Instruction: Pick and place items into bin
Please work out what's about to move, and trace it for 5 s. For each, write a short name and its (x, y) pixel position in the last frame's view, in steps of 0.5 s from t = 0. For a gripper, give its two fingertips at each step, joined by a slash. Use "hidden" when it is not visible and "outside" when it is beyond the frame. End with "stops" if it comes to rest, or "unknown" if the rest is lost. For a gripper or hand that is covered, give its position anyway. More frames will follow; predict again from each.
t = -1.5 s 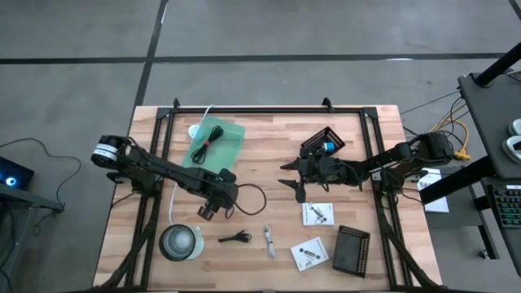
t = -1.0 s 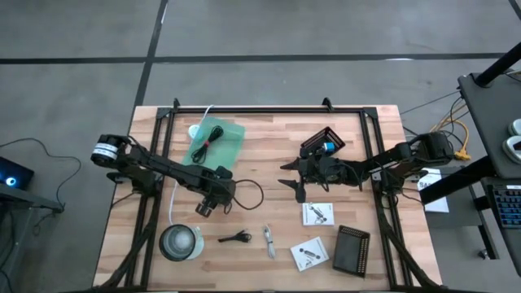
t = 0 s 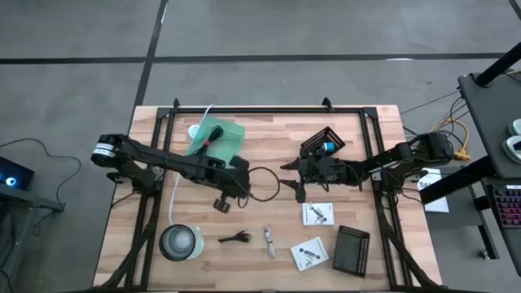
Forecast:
black coiled cable: (237, 237) (237, 237) (237, 237) (237, 237) (237, 237) (237, 237) (237, 237) (237, 237) (235, 235) (232, 231) (227, 217)
robot's left gripper: (243, 188)/(243, 189) (227, 145)/(227, 145) (221, 140)/(222, 143) (233, 151)/(235, 158) (252, 194)/(250, 202) (247, 220)/(244, 234) (241, 221)/(241, 236) (240, 222)/(240, 237) (241, 224)/(241, 234) (241, 229)/(241, 230) (235, 218)/(235, 219)

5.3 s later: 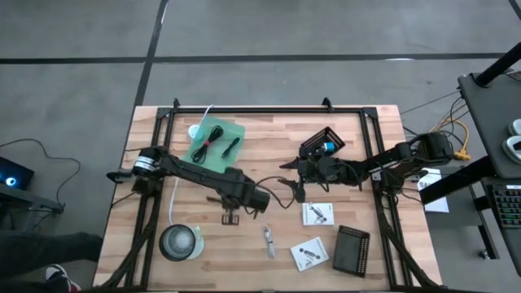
black coiled cable: (223, 203) (217, 155) (217, 139) (216, 139) stops
robot's left gripper: (231, 198)/(231, 199) (223, 160)/(223, 161) (222, 133)/(222, 134) (219, 134)/(220, 135) (221, 133)/(226, 141) (251, 144)/(250, 155) (260, 188)/(252, 197) (267, 212)/(258, 219) (270, 223)/(260, 229) (274, 230)/(264, 236) (275, 231)/(265, 237)

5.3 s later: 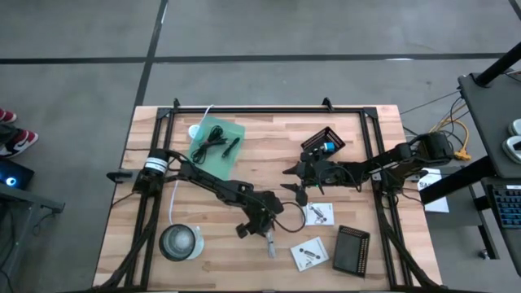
white cable bundle: (269, 242) (266, 230) (265, 223) hidden hidden (218, 150) stops
robot's left gripper: (274, 231)/(266, 237) (268, 232)/(267, 233) (254, 213)/(254, 214) (244, 175)/(244, 175) (218, 140)/(219, 140) (214, 139)/(215, 140) (218, 128)/(221, 138) (229, 135)/(229, 148) (215, 137)/(216, 149) (218, 138)/(218, 151) (223, 138)/(223, 150)
robot's right gripper: (280, 184)/(281, 173) (280, 184)/(281, 173) (280, 184)/(282, 174) (280, 184)/(282, 174) (280, 184)/(281, 174) (280, 184)/(281, 173) (280, 184)/(281, 173) (280, 180)/(282, 170) (277, 189)/(278, 177) (296, 208)/(298, 197) (312, 232)/(314, 221)

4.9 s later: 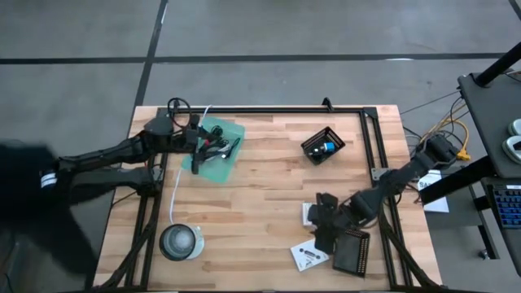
white product box: (317, 214) (317, 214) (317, 214) (320, 216) (318, 213) (317, 212) hidden hidden (340, 236) (342, 223) (345, 226)
robot's right gripper: (310, 232)/(312, 221) (315, 230)/(317, 219) (317, 230)/(318, 219) (319, 230)/(319, 229) (318, 222)/(318, 222) (311, 221)/(311, 221) (327, 239)/(327, 239) (338, 250)/(338, 250) (337, 250)/(337, 250) (343, 235)/(343, 235) (345, 236)/(345, 236)

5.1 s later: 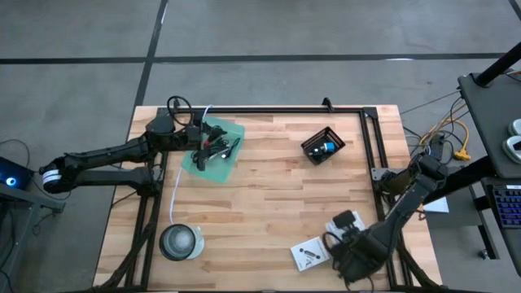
white product box: (346, 227) (361, 238) (357, 242) (357, 243) (353, 246) stops
robot's right gripper: (349, 240)/(349, 240) (369, 247)/(369, 247) (371, 251)/(371, 251) (372, 253)/(371, 253) (371, 254)/(367, 252) (342, 242)/(339, 238) (313, 251)/(312, 245) (301, 265)/(298, 253) (303, 277)/(299, 266) (309, 275)/(307, 266) (310, 268)/(308, 262)

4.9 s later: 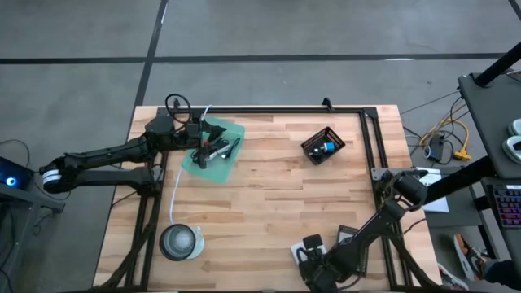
white product box: (309, 253) (311, 250) (309, 242) (305, 233) (315, 230) (325, 228) (338, 234) (357, 243) (357, 244) stops
robot's right gripper: (311, 270)/(309, 264) (309, 261)/(309, 261) (305, 254)/(305, 254) (302, 246)/(302, 246) (314, 238)/(314, 238) (325, 241)/(325, 241) (340, 247)/(340, 247) (363, 257)/(363, 257) (369, 258)/(369, 258) (368, 257)/(368, 257) (368, 259)/(363, 257)

